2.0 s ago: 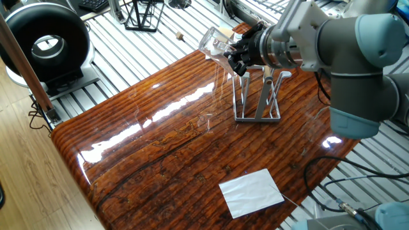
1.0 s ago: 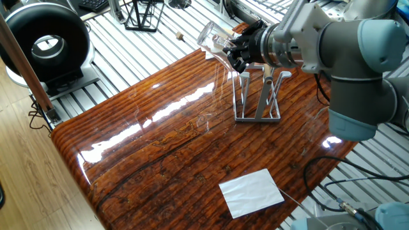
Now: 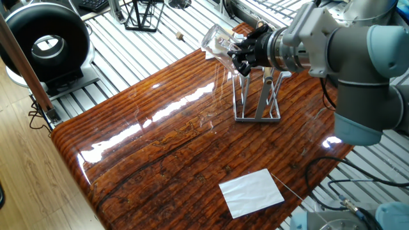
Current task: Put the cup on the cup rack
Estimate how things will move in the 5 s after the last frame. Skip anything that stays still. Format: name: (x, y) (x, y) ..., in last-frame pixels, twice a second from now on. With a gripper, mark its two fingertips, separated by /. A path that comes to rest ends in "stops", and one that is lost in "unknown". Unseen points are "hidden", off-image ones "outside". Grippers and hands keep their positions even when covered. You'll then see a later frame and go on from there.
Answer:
clear glass cup: (224, 50) (225, 53) (228, 57) (230, 60) (232, 60) (234, 61) (237, 61) stops
gripper: (228, 48)/(228, 47) (229, 50)/(229, 50) (233, 57)/(233, 57) (237, 63)/(238, 63) (242, 66)/(242, 65) (244, 67)/(244, 66) (247, 67)/(247, 67) (247, 66)/(247, 65) (247, 66)/(247, 66) (244, 71)/(247, 65) (242, 75)/(246, 66)

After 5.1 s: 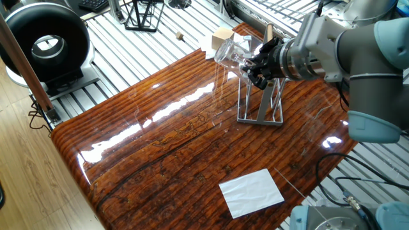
clear glass cup: (239, 62) (240, 61) (240, 61) (238, 64) (234, 68) (230, 73) (228, 72) (226, 70) (225, 67) (223, 64) (220, 60)
white metal cup rack with wooden handle: (262, 81) (263, 81) (263, 81) (260, 81) (256, 81) (251, 81) stops
gripper: (242, 75)/(246, 66) (241, 78)/(246, 67) (240, 82)/(245, 68) (239, 85)/(245, 68) (239, 79)/(239, 78) (239, 77)/(239, 76) (238, 76)/(238, 76) (237, 75)/(237, 74) (236, 71)/(237, 70) (235, 69)/(235, 69) (232, 67)/(232, 67)

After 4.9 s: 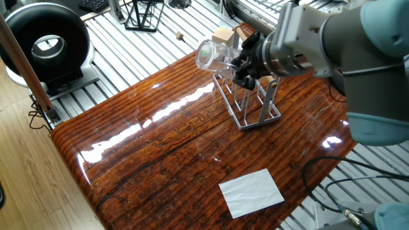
clear glass cup: (221, 61) (217, 61) (216, 62) (215, 63) (214, 66) (212, 71) (212, 73) (214, 74) (215, 75) (218, 75) (220, 75)
gripper: (232, 67)/(233, 67) (228, 63)/(228, 63) (225, 61)/(226, 60) (224, 59)/(224, 58) (219, 64)/(219, 63) (216, 70)/(216, 69) (217, 76)/(218, 75) (223, 81)/(223, 81) (225, 85)/(225, 84) (229, 83)/(229, 82) (229, 82)/(229, 81)

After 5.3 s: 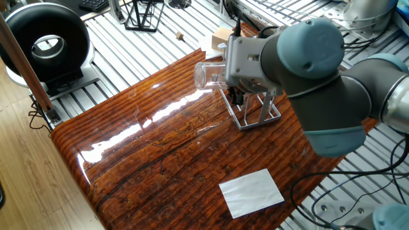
clear glass cup: (220, 75) (220, 74) (220, 72) (220, 73) (218, 75) (218, 76) (218, 76) (218, 77) (217, 78) (211, 74) (201, 65)
gripper: (228, 83)/(228, 83) (228, 82)/(228, 82) (229, 83)/(229, 83) (229, 87)/(229, 86) (223, 93)/(223, 92) (221, 93)/(221, 93) (222, 92)/(222, 92) (222, 89)/(222, 89) (218, 86)/(218, 85) (212, 80)/(212, 80) (200, 71)/(200, 71)

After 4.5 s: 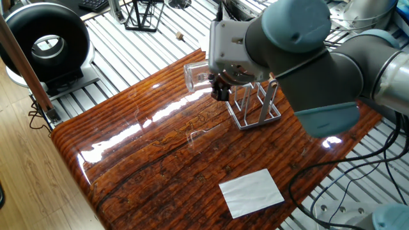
clear glass cup: (211, 74) (201, 65) (198, 60) (195, 55) (197, 58) (209, 90) (212, 94) (207, 96) (200, 102) (193, 109) (189, 112)
gripper: (213, 81)/(213, 81) (203, 74)/(203, 73) (193, 62)/(193, 62) (194, 60)/(194, 59) (198, 63)/(198, 62) (199, 66)/(199, 66) (202, 72)/(202, 72) (198, 76)/(198, 76) (190, 84)/(190, 84) (185, 90)/(185, 90) (182, 94)/(182, 93)

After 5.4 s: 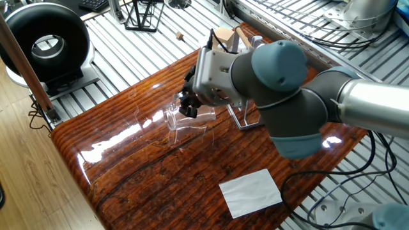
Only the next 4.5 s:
clear glass cup: (189, 114) (190, 118) (190, 119) (186, 121) (190, 124) (195, 126) (201, 126) (207, 123) (212, 122) (216, 120)
gripper: (181, 96)/(181, 96) (182, 100)/(182, 99) (182, 105)/(182, 104) (181, 109)/(181, 104) (180, 108)/(181, 105) (186, 109)/(186, 108) (193, 110)/(193, 110) (196, 107)/(196, 107) (202, 106)/(202, 106) (208, 106)/(208, 106)

